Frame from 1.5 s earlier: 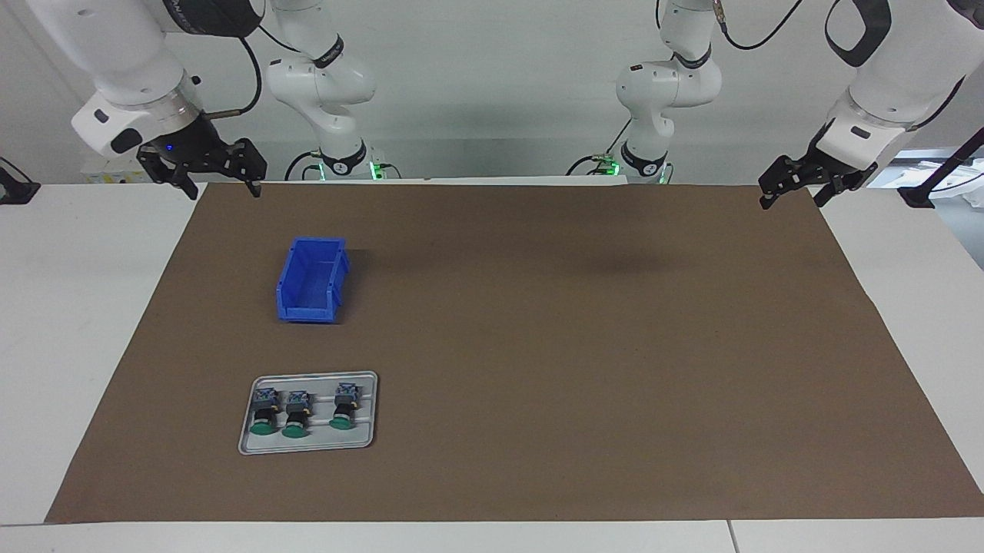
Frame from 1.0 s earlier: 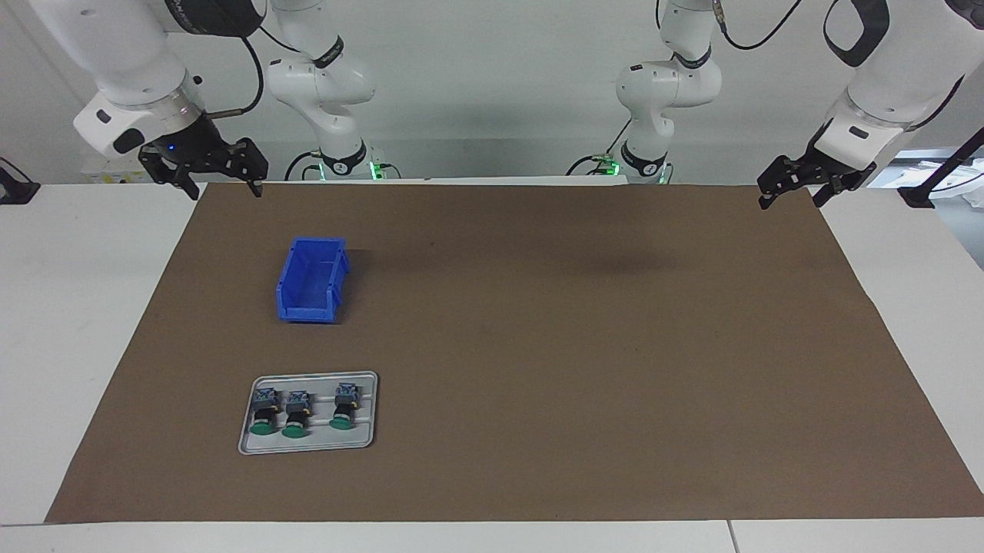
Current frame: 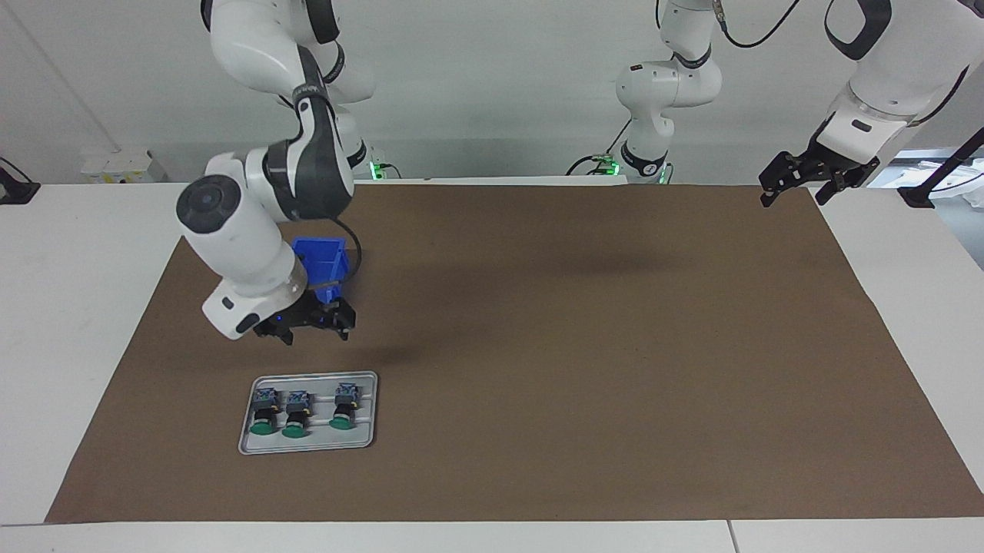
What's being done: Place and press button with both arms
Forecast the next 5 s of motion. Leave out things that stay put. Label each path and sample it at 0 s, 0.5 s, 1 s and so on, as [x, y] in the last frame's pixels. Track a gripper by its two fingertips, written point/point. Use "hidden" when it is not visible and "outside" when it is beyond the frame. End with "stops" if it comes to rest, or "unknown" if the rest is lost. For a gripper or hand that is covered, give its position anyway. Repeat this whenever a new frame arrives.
green-capped push button: [344, 406] [344, 406] [344, 406] [347, 389] [350, 369] [375, 344] [453, 308] [497, 292] [496, 305] [495, 313] [495, 313]
robot's right gripper: [293, 340]/[344, 336] [321, 394]/[367, 391] [321, 401]/[366, 398] [326, 403]/[359, 401] [330, 398]/[350, 397] [362, 331]/[383, 331] [446, 286]/[465, 292] [499, 285]/[512, 297] [499, 302]/[503, 318] [498, 308]/[500, 324] [503, 286]/[509, 318]

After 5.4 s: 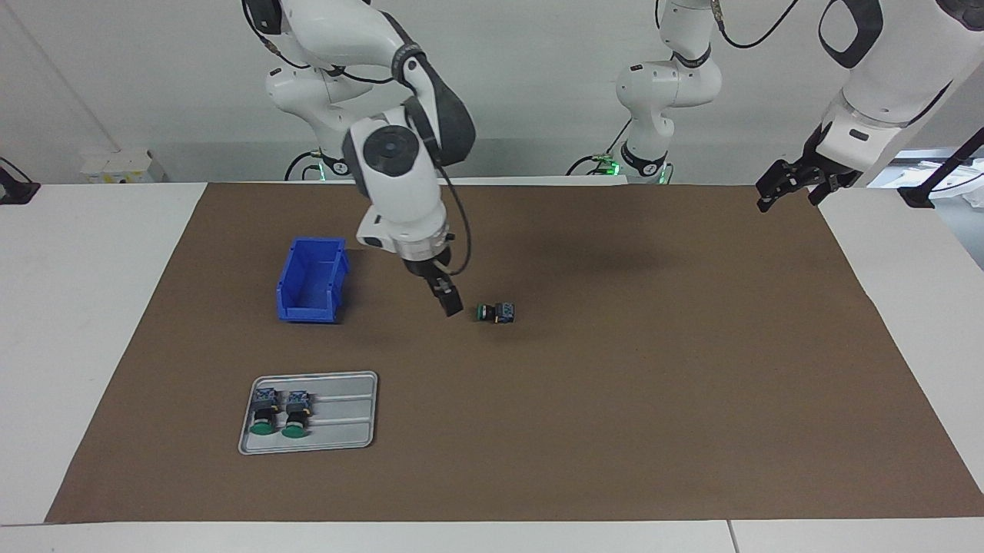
robot's left gripper: [764, 208]/[811, 200] [708, 223]/[750, 207] [670, 242]/[705, 218] [616, 269]/[638, 235] [578, 297]/[587, 258] [533, 317]/[537, 277] [506, 324]/[507, 286] [495, 331]/[494, 294] [492, 333]/[491, 299] [492, 330]/[491, 302] [491, 325]/[491, 310]
robot's right gripper: [427, 278]/[449, 312] [278, 235]/[319, 255] [235, 197]/[290, 202] [213, 208]/[268, 211] [199, 209]/[255, 210] stops

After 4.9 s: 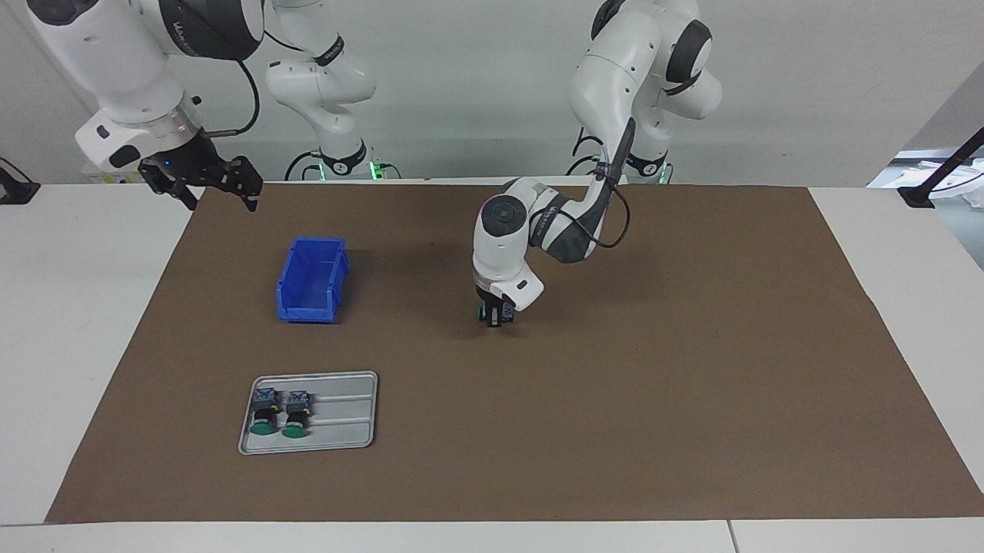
green-capped push button: [495, 313] [495, 313] [513, 311] [531, 308] [544, 305] [534, 300] [524, 293] [532, 289] [524, 294] [519, 298] [515, 297]
robot's left gripper: [491, 325]/[491, 309] [491, 325]/[491, 309] [516, 335]/[514, 318] [538, 323]/[537, 307] [542, 320]/[540, 304] [531, 317]/[527, 301] [521, 304]/[518, 289] [528, 299]/[526, 283] [520, 307]/[516, 292] [516, 309]/[513, 294] [512, 308]/[509, 293]

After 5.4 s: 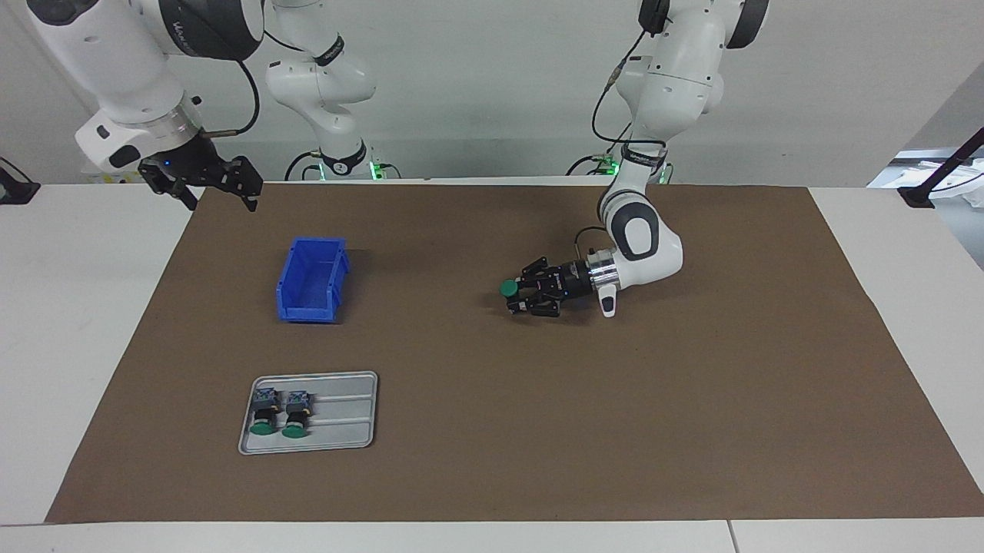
robot's left gripper: [509, 307]/[506, 292] [510, 308]/[507, 293] [510, 308]/[507, 293] [515, 315]/[510, 295] [519, 321]/[511, 287] [524, 320]/[514, 287] [527, 316]/[518, 283] [559, 314]/[550, 282] [587, 308]/[586, 278] [595, 305]/[604, 280] [599, 294]/[620, 273]

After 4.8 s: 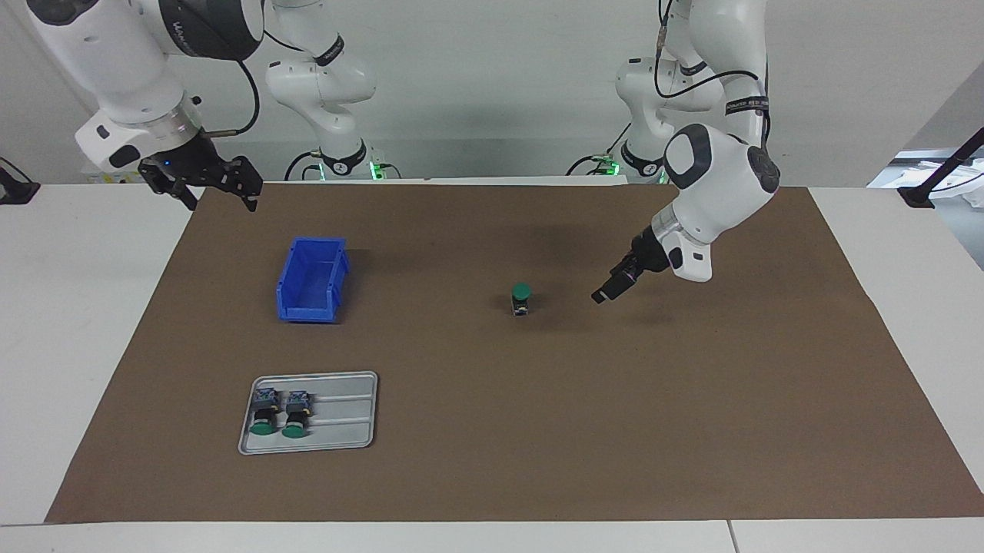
robot's left gripper: [598, 300]/[613, 277] [591, 293]/[619, 274] [573, 290]/[598, 276] [549, 284]/[558, 281] [536, 291]/[540, 289] [525, 293]/[526, 292] stops

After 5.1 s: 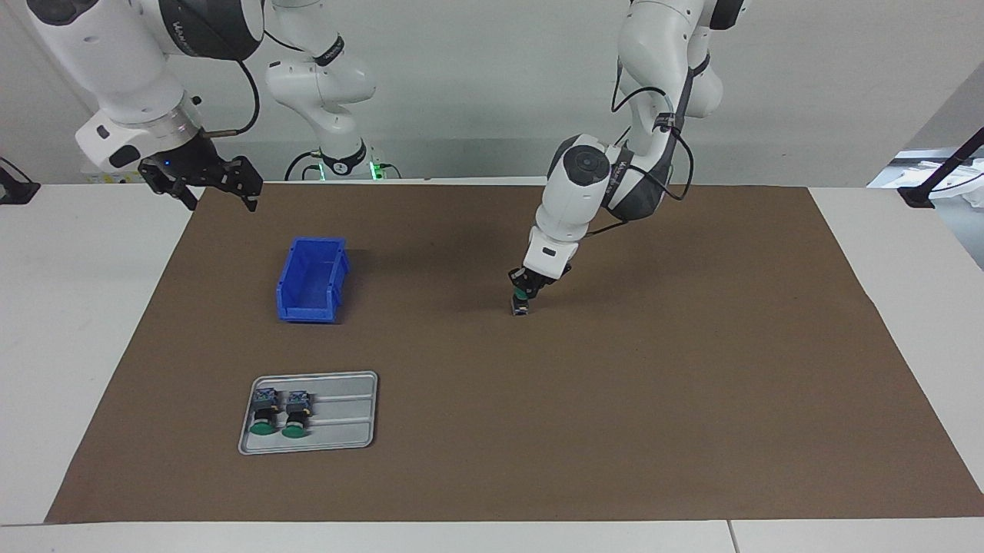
robot's left gripper: [530, 296]/[531, 296] [542, 292]/[551, 289] [575, 297]/[611, 284] [661, 281]/[702, 271] [724, 231]/[768, 224] [750, 209]/[798, 205] [761, 208]/[810, 203] stops
robot's right gripper: [196, 205]/[251, 207] [196, 205]/[251, 207] [196, 205]/[251, 207] [196, 205]/[251, 207] [196, 205]/[251, 207] [196, 205]/[251, 207] [212, 206]/[267, 204] [444, 244]/[495, 244] [508, 292]/[552, 292] [494, 299]/[535, 297] [500, 294]/[539, 291]

